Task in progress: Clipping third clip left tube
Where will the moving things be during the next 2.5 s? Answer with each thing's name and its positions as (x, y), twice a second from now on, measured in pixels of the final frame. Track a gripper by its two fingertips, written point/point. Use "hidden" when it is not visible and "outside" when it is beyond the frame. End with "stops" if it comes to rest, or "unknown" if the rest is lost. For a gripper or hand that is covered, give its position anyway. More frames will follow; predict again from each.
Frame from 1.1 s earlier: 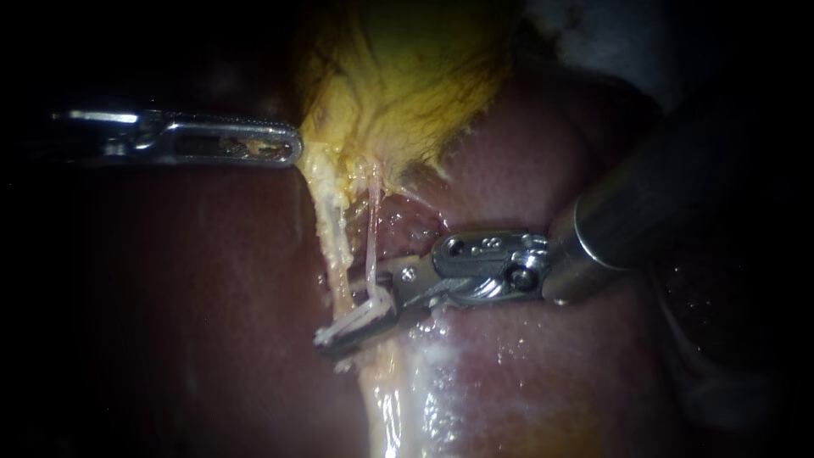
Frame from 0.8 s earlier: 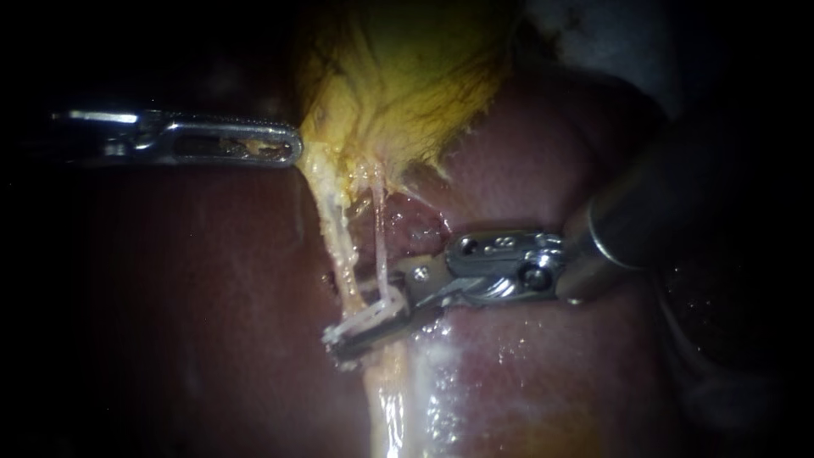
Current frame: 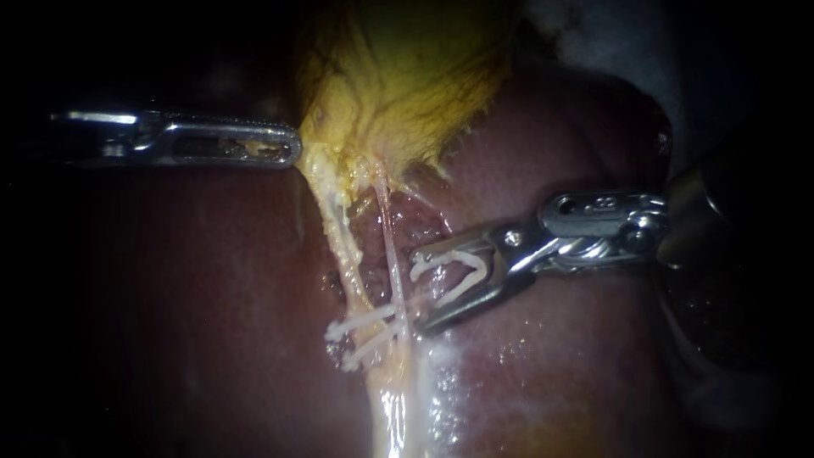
white surgical clip: (450, 280) (415, 282) (401, 289) (373, 284) (342, 278) (324, 260)
right gripper: (412, 256)/(418, 327) (373, 261)/(383, 333) (362, 272)/(371, 336) (335, 269)/(340, 324) (307, 261)/(307, 311) (299, 249)/(285, 284)

